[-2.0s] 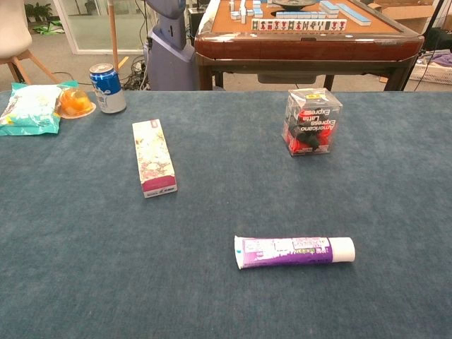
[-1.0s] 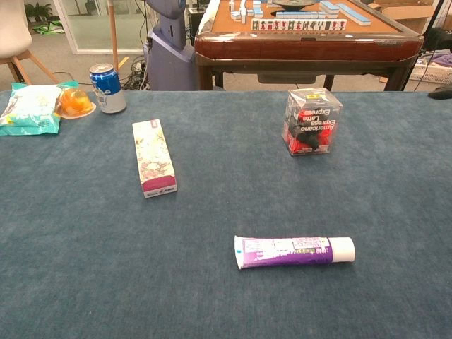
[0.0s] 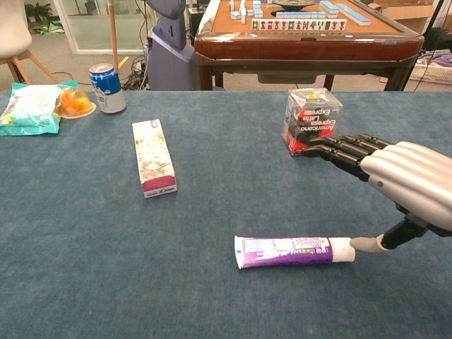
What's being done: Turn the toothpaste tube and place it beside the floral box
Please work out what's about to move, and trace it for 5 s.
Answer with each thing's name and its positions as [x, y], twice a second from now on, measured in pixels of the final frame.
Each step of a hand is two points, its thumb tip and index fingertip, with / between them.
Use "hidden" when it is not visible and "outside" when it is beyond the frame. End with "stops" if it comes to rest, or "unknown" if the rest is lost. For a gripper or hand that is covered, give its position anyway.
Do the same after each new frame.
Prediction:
purple toothpaste tube: [293, 252] [293, 252] [290, 251] [285, 250] [283, 248] [282, 248] [282, 248] [278, 246] [267, 239] [265, 233] [266, 233]
five-fingered robot hand: [351, 243]/[302, 152] [337, 254]/[288, 168] [331, 257]/[282, 173] [327, 245]/[280, 165] [329, 231]/[282, 155] [325, 235]/[276, 162] [311, 248]/[259, 176] [298, 250]/[247, 178] [287, 236]/[241, 167] [281, 231]/[236, 161] [279, 247]/[229, 173]

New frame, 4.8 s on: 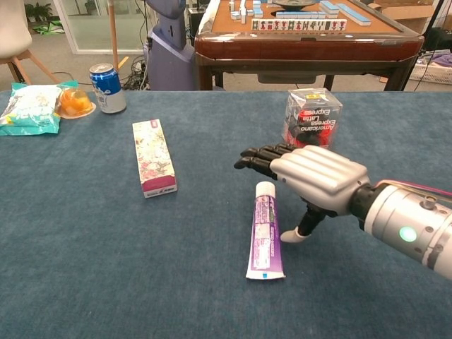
purple toothpaste tube: [266, 233] [266, 233] [266, 233] [265, 226] [264, 216] [260, 206] [251, 198] [240, 192] [231, 186] [227, 182] [227, 182]
five-fingered robot hand: [282, 237]/[235, 166] [274, 263]/[220, 183] [263, 287]/[208, 206] [267, 277]/[215, 197] [272, 259]/[224, 182] [275, 243]/[232, 170] [276, 230]/[237, 160] [268, 221]/[231, 152] [254, 216]/[219, 147] [243, 198]/[212, 131] [244, 208]/[210, 141]

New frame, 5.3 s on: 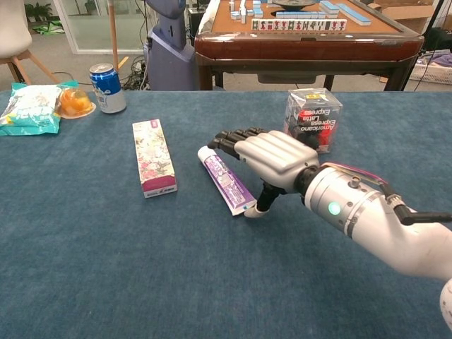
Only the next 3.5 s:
purple toothpaste tube: [227, 182] [227, 182] [222, 171] [215, 162] [213, 166] stops
five-fingered robot hand: [245, 213]/[208, 146] [242, 215]/[207, 148] [233, 203]/[203, 135] [223, 189]/[197, 122] [248, 180]/[216, 108] [330, 157]/[290, 73] outside outside

